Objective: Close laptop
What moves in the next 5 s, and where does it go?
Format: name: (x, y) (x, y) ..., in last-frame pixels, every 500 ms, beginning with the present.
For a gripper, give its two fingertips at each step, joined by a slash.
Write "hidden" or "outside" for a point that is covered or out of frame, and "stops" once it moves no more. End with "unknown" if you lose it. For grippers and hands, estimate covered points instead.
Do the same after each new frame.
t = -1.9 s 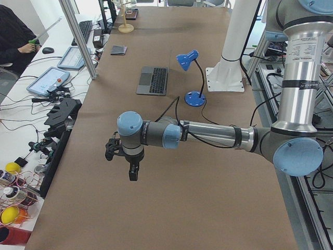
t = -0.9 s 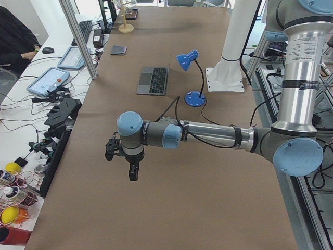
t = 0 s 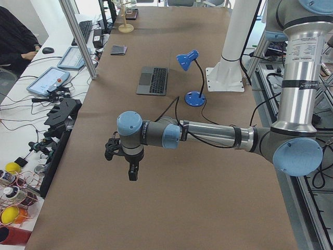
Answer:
robot's left gripper: (135, 177)/(138, 159) (127, 159)/(132, 144) (121, 140)/(126, 126) (133, 115)/(135, 106) (150, 99)/(150, 99) (165, 90)/(165, 90) (173, 86)/(173, 86) (176, 82)/(176, 82) (178, 77)/(178, 77) (179, 75)/(179, 75) (177, 74)/(177, 74)
robot's right gripper: (159, 3)/outside (155, 4)/(155, 0) (148, 10)/(148, 7) (147, 24)/(148, 21) (157, 32)/(157, 31) (170, 40)/(170, 40) (177, 43)/(177, 43) (181, 47)/(181, 47) (180, 49)/(180, 49) (177, 51)/(177, 51) (173, 51)/(173, 51)

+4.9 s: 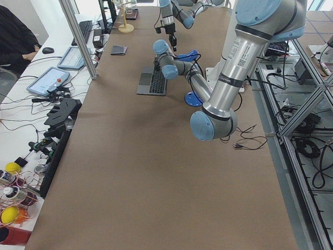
robot's left gripper: (178, 73)/(178, 73) (170, 73)/(170, 73) (157, 73)/(157, 73) (153, 76)/(153, 76) (148, 77)/(148, 77) (141, 84)/(141, 84) (141, 86)/(141, 86) (141, 83)/(141, 83) (134, 79)/(134, 76) (120, 100)/(121, 87) (116, 136)/(121, 120)
robot's right gripper: (175, 52)/(175, 52) (171, 50)/(171, 50) (167, 53)/(167, 53) (157, 56)/(157, 56) (149, 61)/(149, 61) (146, 63)/(146, 63) (143, 67)/(143, 67) (142, 67)/(142, 67) (140, 59)/(140, 59) (138, 43)/(139, 41) (145, 26)/(145, 21)

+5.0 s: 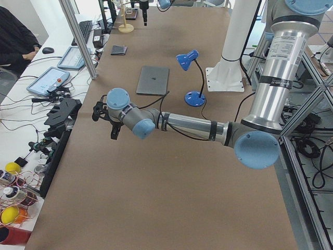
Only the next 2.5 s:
robot's left gripper: (116, 136)/(121, 120) (130, 172)/(135, 154) (135, 193)/(139, 173) (129, 188)/(132, 168) (131, 183)/(134, 164) (133, 185)/(135, 165)
robot's right gripper: (145, 26)/(145, 21) (155, 10)/(152, 5) (164, 5)/(162, 0) (166, 2)/outside stops

